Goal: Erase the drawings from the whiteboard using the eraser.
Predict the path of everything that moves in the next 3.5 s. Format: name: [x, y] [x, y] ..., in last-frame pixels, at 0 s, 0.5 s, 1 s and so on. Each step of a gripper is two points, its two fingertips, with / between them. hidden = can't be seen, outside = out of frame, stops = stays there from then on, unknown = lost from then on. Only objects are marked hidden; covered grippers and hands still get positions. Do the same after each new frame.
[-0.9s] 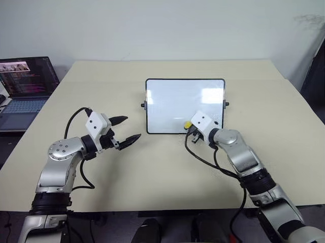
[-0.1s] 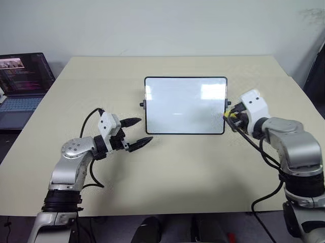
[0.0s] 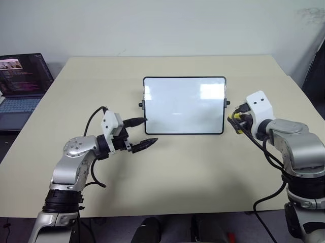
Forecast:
yellow and black eraser: [236, 123] [239, 129] [241, 136] [241, 138] [240, 137] stops
left gripper: [147, 119]/[158, 139] [152, 126]/[160, 147] [157, 132]/[162, 155] [159, 136]/[163, 160] [159, 136]/[163, 160] [159, 135]/[163, 160] [155, 124]/[165, 145] [138, 128]/[157, 140]
right gripper: [230, 121]/[242, 118] [232, 127]/[244, 124] [234, 133]/[246, 131] [235, 135]/[247, 132] [232, 134]/[248, 131] [229, 133]/[249, 129] [235, 125]/[259, 122] [253, 128]/[281, 128]

